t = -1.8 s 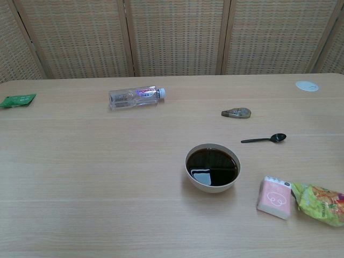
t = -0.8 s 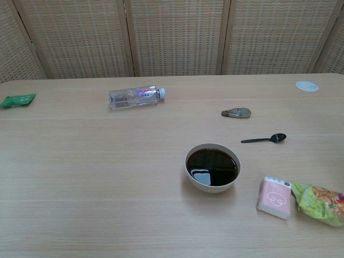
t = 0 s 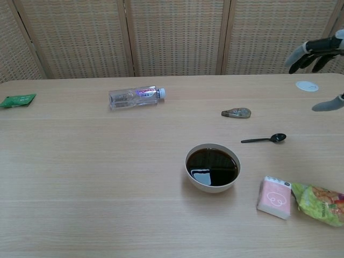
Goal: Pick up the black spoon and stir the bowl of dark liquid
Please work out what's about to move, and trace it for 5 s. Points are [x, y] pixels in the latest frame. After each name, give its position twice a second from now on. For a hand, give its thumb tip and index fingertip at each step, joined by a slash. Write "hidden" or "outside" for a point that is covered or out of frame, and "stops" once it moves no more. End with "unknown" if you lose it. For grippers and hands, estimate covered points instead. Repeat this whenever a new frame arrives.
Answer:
robot hand: [313, 109]/[286, 66] [277, 110]/[253, 78] [258, 116]/[240, 95] [242, 118]/[239, 109] [245, 127]/[239, 119] [245, 132]/[240, 127] [246, 136]/[242, 131] [248, 140]/[245, 135] [248, 142]/[245, 137] [246, 143]/[243, 139] [245, 144]/[243, 140]

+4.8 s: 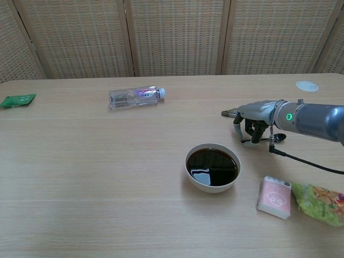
black spoon: [266, 139] [266, 138] [265, 138] [264, 137] [262, 134] [257, 127] [244, 125] [222, 128] [204, 136] [194, 149] [197, 156]
robot hand: [244, 144]/[242, 140] [246, 143]/[244, 140] [247, 143]/[246, 139] [248, 142]/[247, 139] [248, 139]/[247, 137] [243, 130]/[241, 127] [231, 122]/[228, 119] [210, 114]/[208, 110] [192, 119]/[190, 114] [181, 132]/[179, 128] [185, 143]/[183, 138]

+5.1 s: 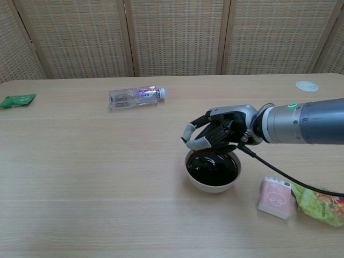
black spoon: [198, 157] [207, 159] [208, 160] [207, 160] [214, 160] [212, 164] [209, 159] [216, 159] [213, 164] [216, 159] [220, 160]
robot hand: [187, 145]/[184, 140] [197, 147]/[196, 142] [198, 148]/[196, 143] [197, 148]/[195, 144] [208, 147]/[207, 143] [204, 153]/[202, 149] [201, 146]/[200, 142] [210, 146]/[209, 142] [205, 153]/[204, 149] [213, 146]/[212, 142] [222, 147]/[220, 145]

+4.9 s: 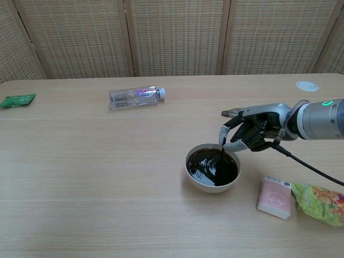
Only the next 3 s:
black spoon: [221, 160] [217, 162] [228, 160] [231, 159] [230, 165] stops
robot hand: [224, 147]/[221, 144] [217, 150]/[214, 148] [235, 149]/[232, 146] [238, 147]/[236, 144] [242, 152]/[237, 143] [254, 134]/[246, 120] [267, 111]/[261, 96]

